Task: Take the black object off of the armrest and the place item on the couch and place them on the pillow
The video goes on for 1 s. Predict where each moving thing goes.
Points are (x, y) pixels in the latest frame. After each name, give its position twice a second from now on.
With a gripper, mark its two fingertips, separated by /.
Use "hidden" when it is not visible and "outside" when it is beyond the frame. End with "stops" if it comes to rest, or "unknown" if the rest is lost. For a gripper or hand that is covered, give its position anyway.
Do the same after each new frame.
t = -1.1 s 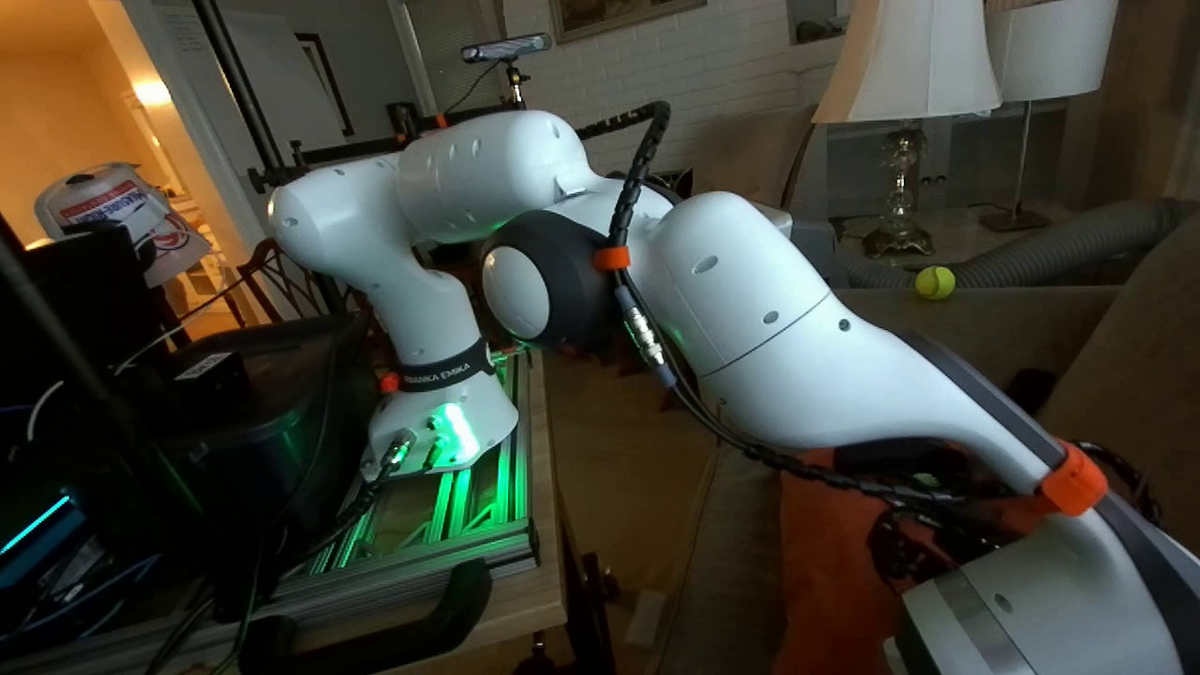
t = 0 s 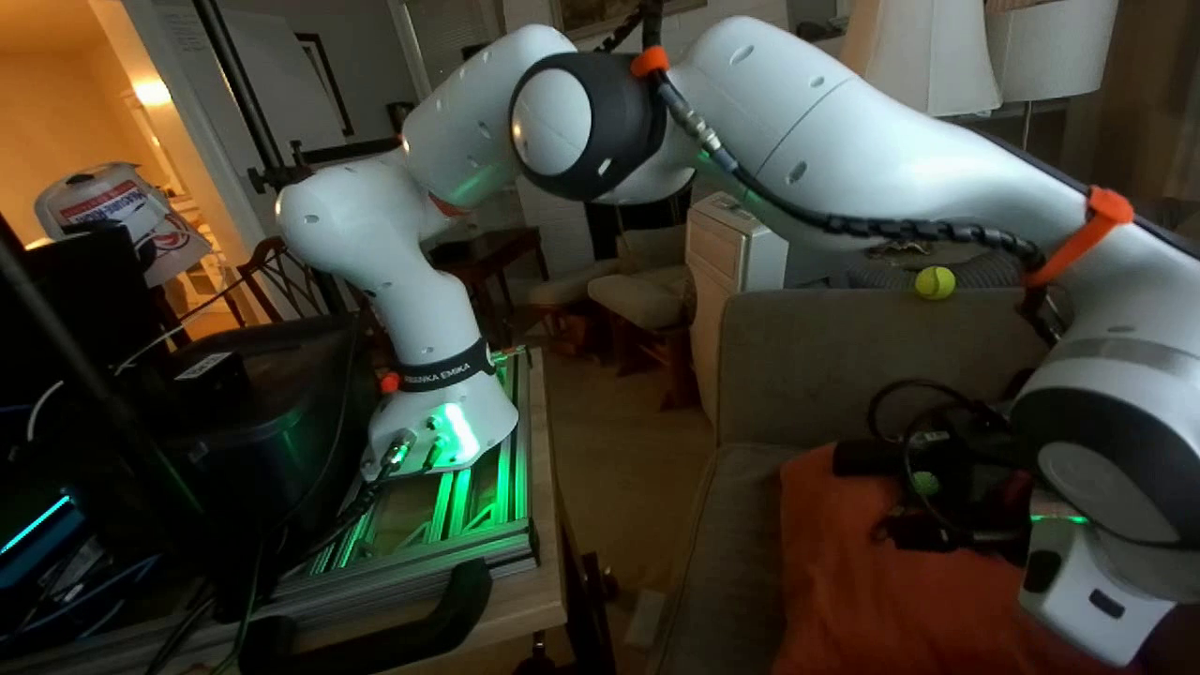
gripper: (888, 531)/(957, 517) (862, 504)/(913, 482) (845, 503)/(875, 480)

